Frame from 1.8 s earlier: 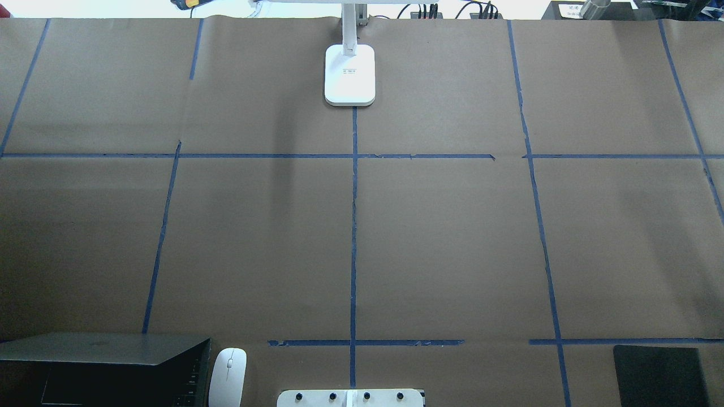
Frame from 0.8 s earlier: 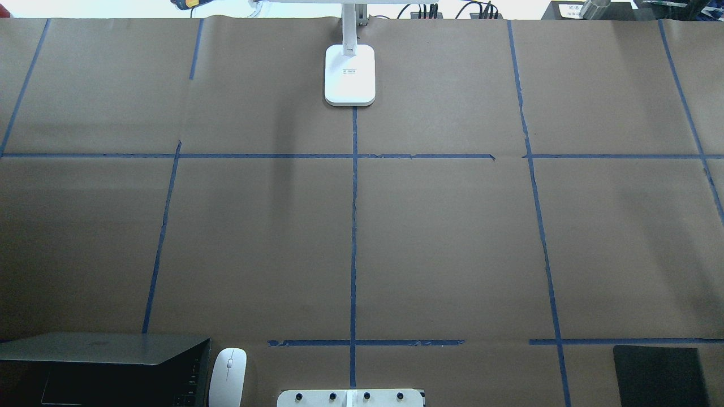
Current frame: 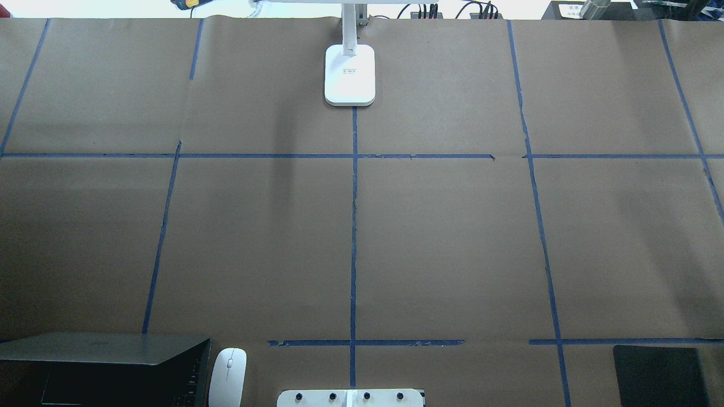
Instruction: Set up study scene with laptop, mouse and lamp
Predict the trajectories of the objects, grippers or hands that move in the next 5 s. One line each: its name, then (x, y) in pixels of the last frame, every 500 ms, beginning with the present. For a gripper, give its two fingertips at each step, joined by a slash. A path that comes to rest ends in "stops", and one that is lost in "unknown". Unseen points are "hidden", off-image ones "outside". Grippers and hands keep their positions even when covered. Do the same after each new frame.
grey laptop: (107, 375) (107, 375) (107, 375) (107, 375) (107, 375) (107, 375) (107, 375) (107, 375) (107, 375) (111, 375) (108, 356)
robot's left gripper: outside outside outside/(27, 248) (17, 320)/(76, 275) (23, 335)/(73, 282) (36, 355)/(76, 298) (26, 378)/(67, 320) (29, 383)/(70, 325) (35, 379)/(70, 327) (57, 361)/(69, 341) (51, 315)/(53, 312)

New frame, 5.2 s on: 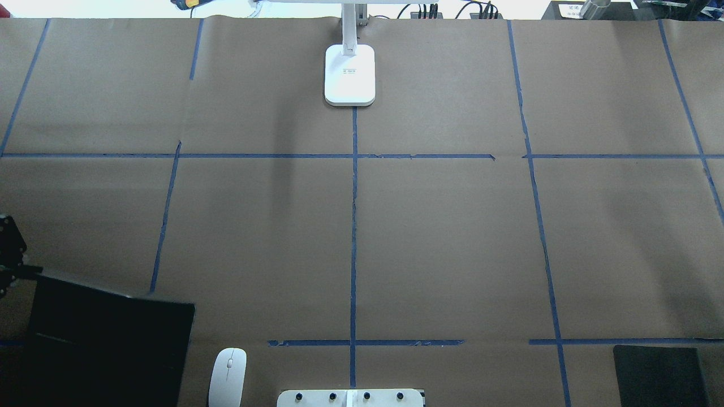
grey laptop: (106, 348) (158, 238) (248, 187) (313, 195) (318, 182) (317, 179) stops
robot's left gripper: (35, 276)/(37, 272) (98, 168)/(99, 165) (219, 119)/(219, 116) (297, 136)/(298, 134) (306, 126)/(306, 123) (306, 127)/(306, 116) (304, 133)/(305, 79) (266, 131)/(278, 76) (256, 127)/(271, 73) (254, 125)/(269, 70) (251, 118)/(266, 64)
robot's right gripper: outside outside outside outside outside outside (687, 206)/outside (635, 245)/(675, 249) (656, 316)/(699, 323) (670, 352)/(714, 357) (688, 363)/(704, 364)

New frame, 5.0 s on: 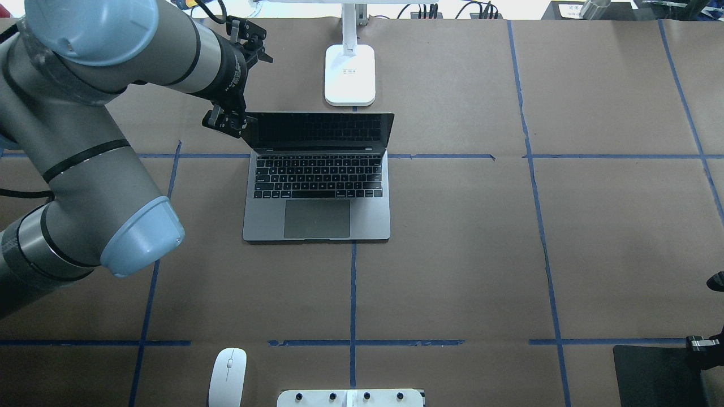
black mouse pad: (661, 378) (663, 376) (636, 361) (578, 279) (449, 198) (446, 162) (472, 151) (468, 145) (445, 138) (445, 144) (445, 151)
robot's right gripper: (690, 363)/(703, 364) (695, 362)/(696, 362) (663, 328)/(663, 328) (578, 248)/(578, 248) (474, 158)/(475, 158) (467, 127)/(468, 128) (503, 119)/(504, 119) (492, 108)/(492, 108) (427, 99)/(428, 99) (435, 119)/(436, 119) (467, 127)/(468, 127)

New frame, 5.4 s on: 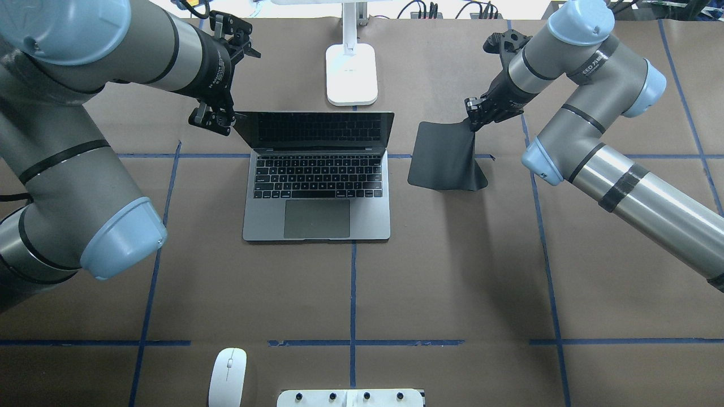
white mouse: (227, 378) (227, 378) (227, 378) (227, 378) (227, 378) (227, 378) (227, 378) (227, 378) (232, 378) (273, 349) (359, 293)
robot's left gripper: (241, 115)/(254, 58) (241, 115)/(254, 58) (233, 129)/(247, 74) (211, 247)/(245, 204) (189, 346)/(240, 327) (189, 378)/(240, 375) (195, 380)/(243, 385) (209, 382)/(254, 387) (219, 386)/(249, 390) (256, 356)/(288, 358) (339, 302)/(371, 308)
robot's right gripper: (472, 128)/(473, 128) (466, 117)/(484, 118) (469, 94)/(506, 99) (543, 79)/(580, 88) (580, 78)/(618, 90) (594, 90)/(632, 101) (605, 109)/(643, 119) (604, 113)/(642, 122) stops

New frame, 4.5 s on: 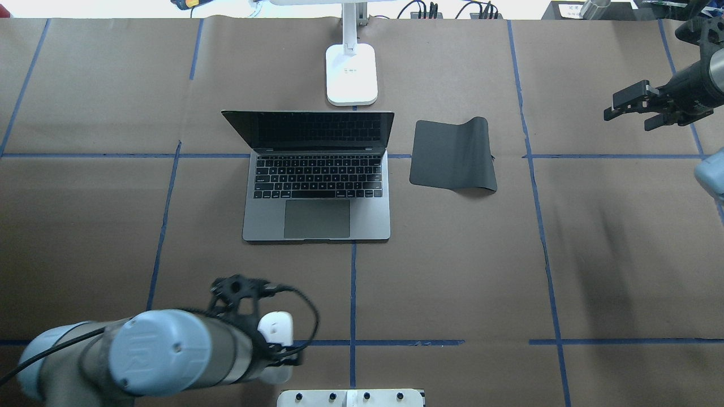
white mouse: (275, 347) (363, 290) (444, 230) (471, 176) (465, 145) (458, 142) (455, 147) stops
robot's left gripper: (261, 353)/(293, 355) (343, 298)/(375, 305) (431, 231)/(461, 238) (460, 173)/(489, 177) (451, 143)/(479, 147) (439, 138)/(479, 141) (446, 141)/(488, 141) (440, 157)/(486, 155) (367, 196)/(415, 196) (262, 228)/(309, 229) (136, 230)/(182, 242)
robot's right gripper: (606, 117)/(644, 126) (607, 117)/(645, 126) (608, 118)/(646, 127) (608, 122)/(647, 130) (603, 127)/(642, 135) (601, 128)/(639, 136) (600, 128)/(638, 136) (601, 129)/(639, 137) (605, 130)/(643, 138) (618, 131)/(656, 140) (665, 142)/(705, 149)

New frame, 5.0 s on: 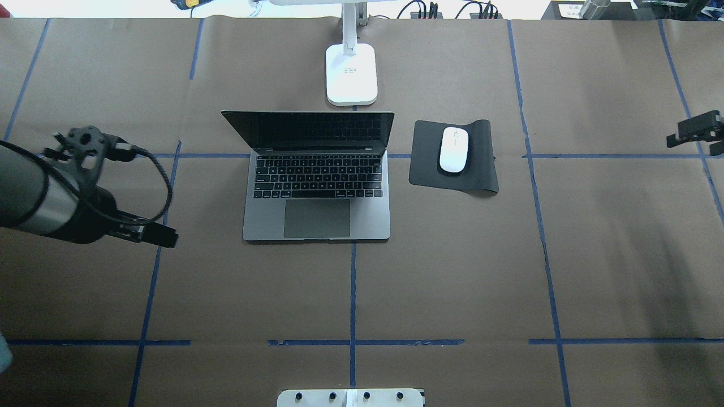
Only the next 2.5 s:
robot's left gripper: (128, 228)/(175, 240) (2, 188)/(44, 209) outside outside outside outside
robot's right gripper: (670, 143)/(710, 151) outside outside outside outside outside

